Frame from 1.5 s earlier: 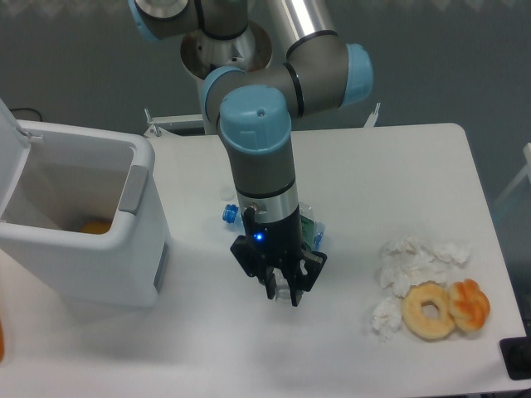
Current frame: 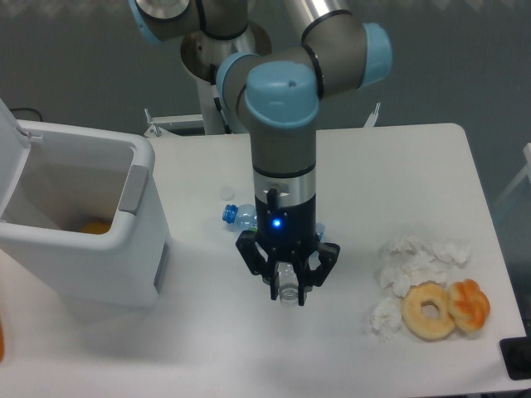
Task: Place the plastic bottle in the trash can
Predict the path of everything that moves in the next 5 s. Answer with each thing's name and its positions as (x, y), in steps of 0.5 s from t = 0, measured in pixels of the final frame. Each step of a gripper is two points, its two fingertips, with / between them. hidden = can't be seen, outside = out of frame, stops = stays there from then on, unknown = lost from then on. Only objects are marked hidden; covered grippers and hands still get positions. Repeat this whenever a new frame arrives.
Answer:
clear plastic bottle with green label: (287, 243) (279, 231) (243, 218) (197, 200) (144, 178) (83, 176) (52, 178) (44, 180) (38, 184) (37, 186) (45, 191)
gripper: (300, 298)/(278, 294) (312, 289)/(287, 287) (291, 276)/(264, 274) (214, 254)/(186, 248) (149, 234)/(119, 225) (60, 228)/(33, 215) (31, 225)/(5, 211) (28, 226)/(4, 212) (15, 229)/outside (10, 227)/outside (19, 227)/outside

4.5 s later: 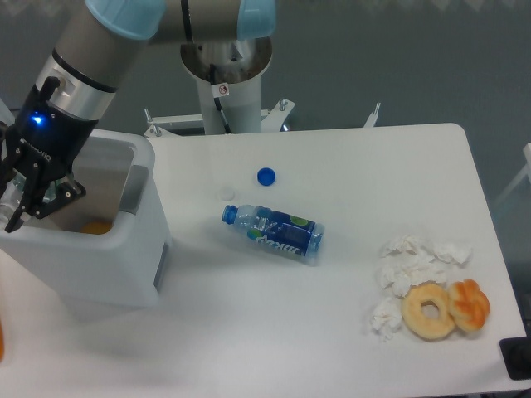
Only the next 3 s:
clear plastic bottle with green label: (37, 186) (45, 191) (64, 211) (108, 226) stops
gripper: (10, 227)/outside (19, 227)/outside (23, 226)/outside (37, 219)/outside (126, 225)/(66, 188) (206, 221)/(147, 197) (231, 208)/(180, 189)

